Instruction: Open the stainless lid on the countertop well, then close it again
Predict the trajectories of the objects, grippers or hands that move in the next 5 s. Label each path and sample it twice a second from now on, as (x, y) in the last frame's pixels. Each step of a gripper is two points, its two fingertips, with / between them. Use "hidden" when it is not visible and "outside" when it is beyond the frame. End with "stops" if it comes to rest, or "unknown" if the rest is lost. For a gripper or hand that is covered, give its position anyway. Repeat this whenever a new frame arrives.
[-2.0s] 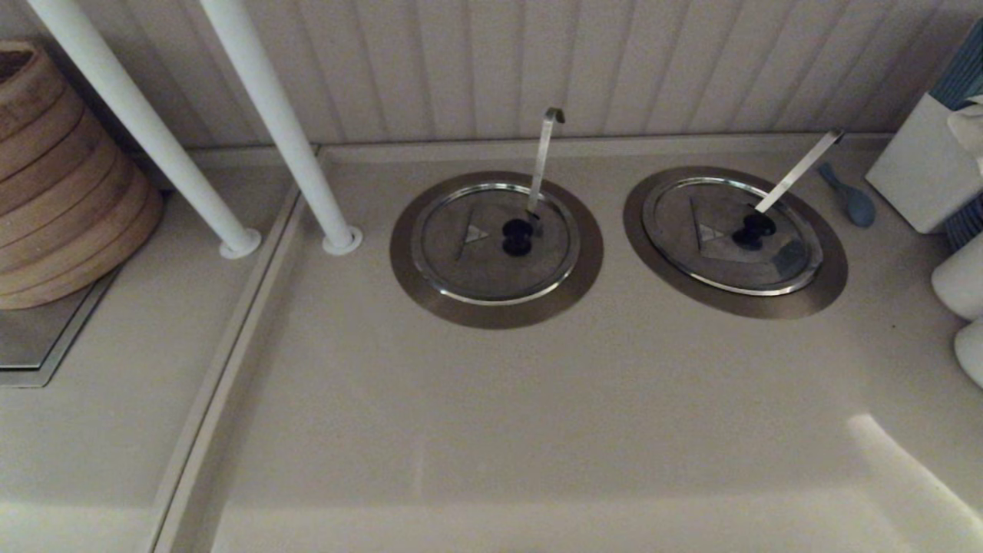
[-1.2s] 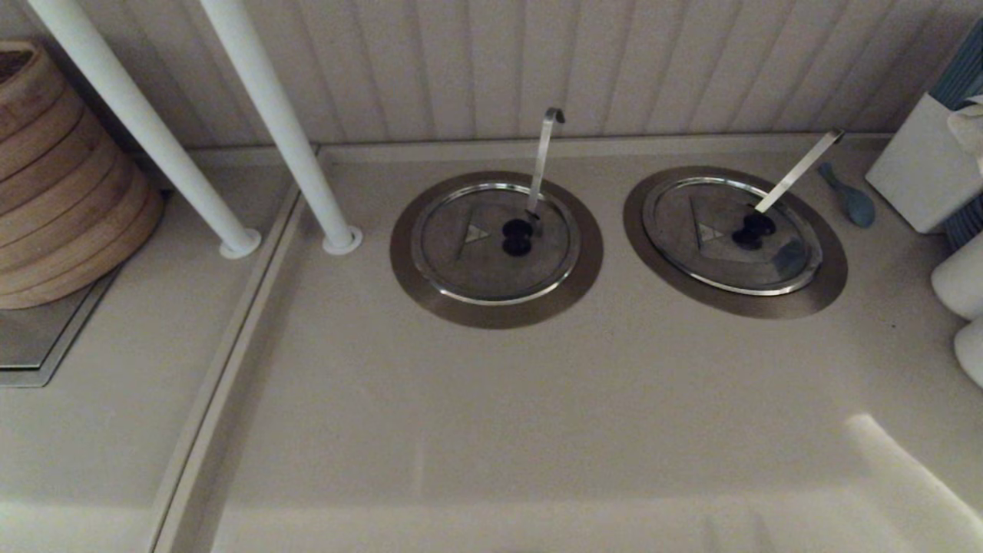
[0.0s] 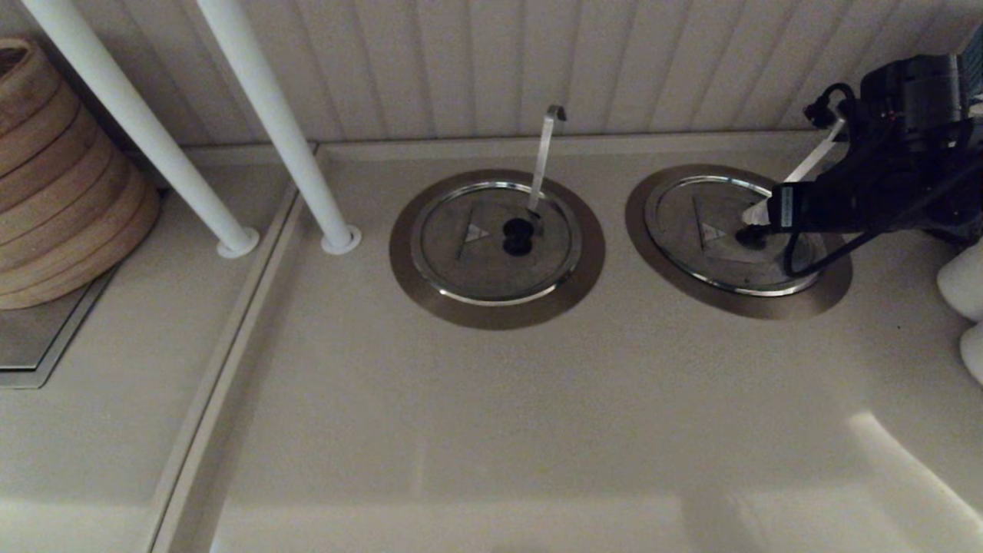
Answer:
robot's right gripper: (747, 215)/(806, 215) (758, 179)/(819, 183) (749, 177)/(803, 186) (745, 185)/(797, 195) (736, 202)/(787, 213) (735, 211)/(785, 222) (733, 219)/(783, 231) (728, 209)/(776, 221) (729, 201)/(777, 213) (726, 200)/(773, 211) (726, 191)/(771, 204)

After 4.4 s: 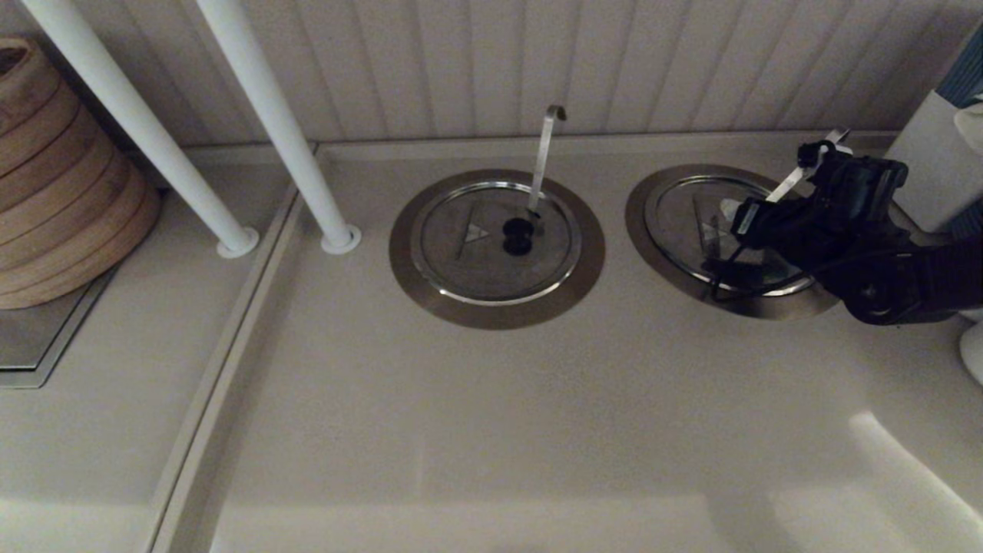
robot's right gripper: (727, 203)/(774, 214) (726, 195)/(771, 207) (720, 189)/(765, 202) (720, 190)/(764, 203) (722, 196)/(767, 209) (715, 198)/(759, 212) (719, 189)/(763, 203) (718, 184)/(763, 198) (706, 178)/(751, 191) (695, 168)/(741, 182) (682, 168)/(729, 181)

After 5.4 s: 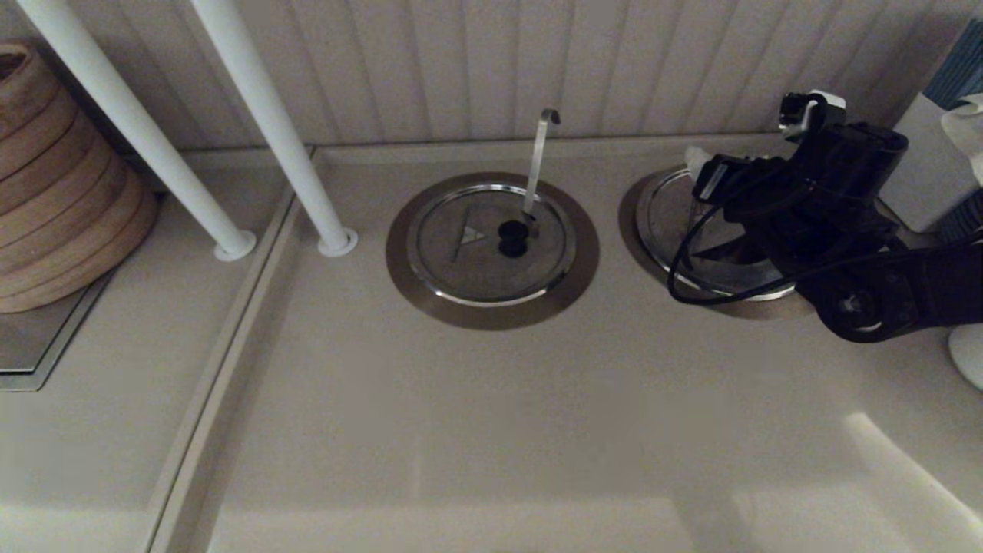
stainless hinged lid with black knob: (723, 224) (720, 226) (716, 227) (709, 221) (702, 217) (698, 214) (697, 214) (701, 212) (703, 212) (705, 212) (696, 214)
robot's right gripper: (660, 179)/(708, 189) (656, 188)/(704, 197) (653, 198)/(699, 207) (647, 197)/(693, 205) (614, 212)/(660, 217) (612, 204)/(659, 210) (644, 166)/(694, 175) (652, 146)/(705, 156) (655, 134)/(710, 146) (730, 108)/(791, 115) (718, 141)/(772, 148)

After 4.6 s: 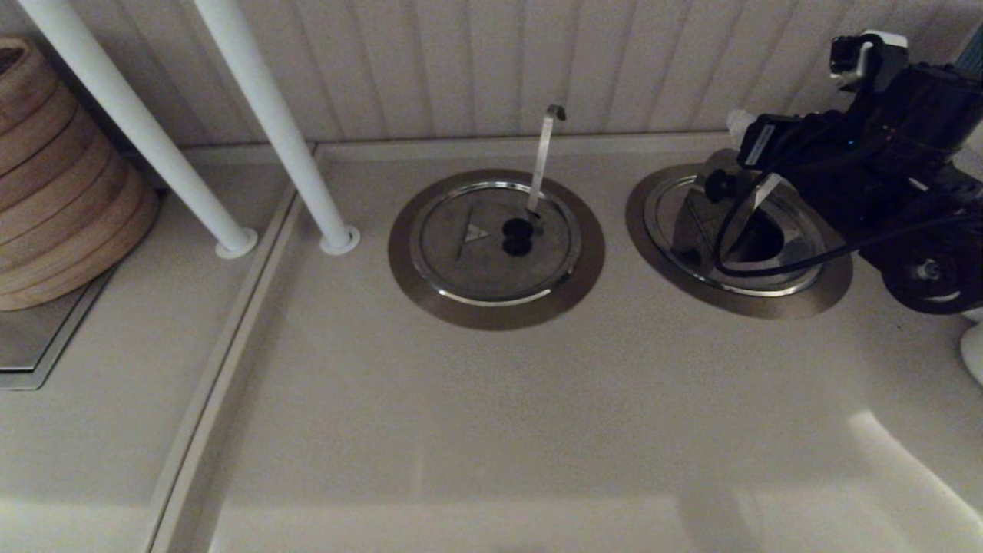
stainless hinged lid with black knob: (705, 212) (694, 215) (683, 218) stops
robot's right gripper: (733, 112)/(794, 119) (710, 146)/(762, 154) (697, 151)/(748, 161) (717, 115)/(772, 128) (752, 118)/(809, 130) (742, 129)/(795, 137) (740, 145)/(791, 152) (744, 128)/(799, 136) (765, 132)/(825, 138) (791, 142)/(853, 147) (796, 158)/(854, 164)

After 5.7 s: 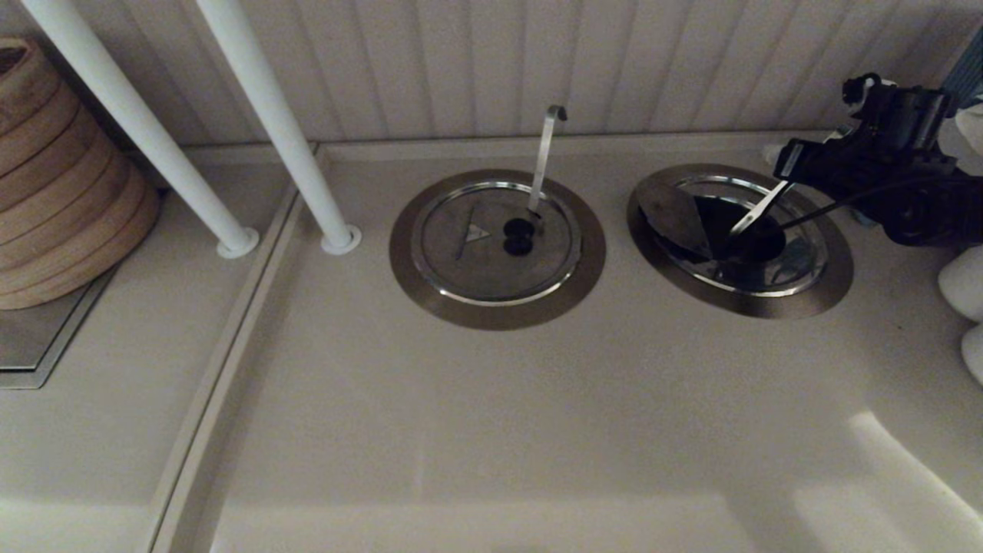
metal ladle with hooked handle: (786, 181) (786, 181) (786, 181) (783, 182) (780, 182) (778, 179) (781, 161) (783, 144) (787, 140) (791, 149) (806, 164)
robot's right gripper: (772, 147)/(821, 158) (756, 149)/(803, 158) (756, 151)/(803, 161) (761, 147)/(810, 157) (768, 149)/(798, 156) (779, 151)/(780, 151) (770, 141)/(771, 142) (798, 103)/(800, 103) (799, 97)/(801, 97) (798, 119)/(800, 119) (817, 123)/(819, 123)

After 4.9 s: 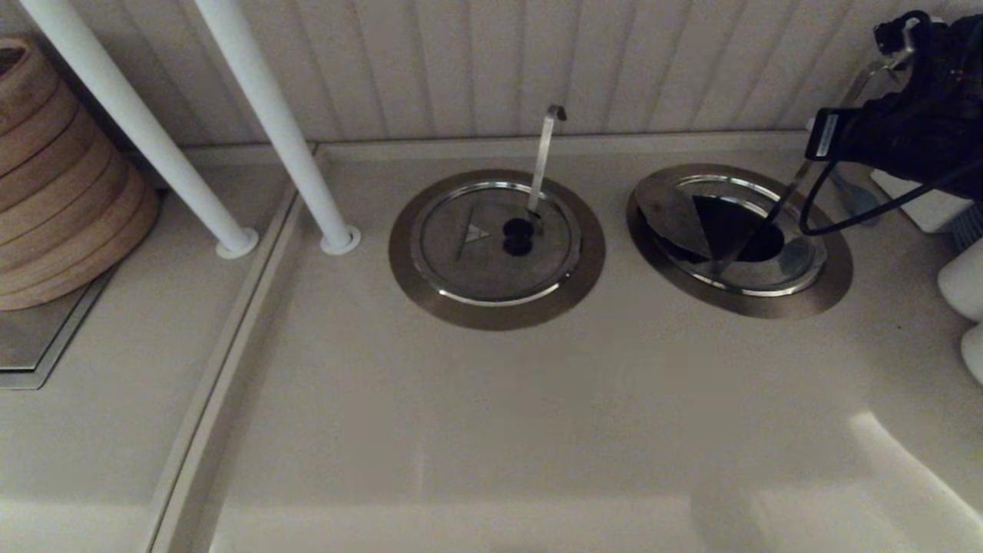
metal ladle with hooked handle: (808, 166) (800, 157) (780, 146) (787, 163) (796, 170) (792, 165) (780, 165) (777, 172) stops
robot's right gripper: (817, 122)/(819, 122) (818, 110)/(819, 110) (794, 109)/(796, 109) (785, 123)/(786, 123) (809, 129)/(811, 129) (803, 126)/(805, 126) (789, 132)/(791, 132) (781, 135)/(783, 135) (781, 138)/(782, 138) (784, 139)/(785, 140) (776, 137)/(801, 141)

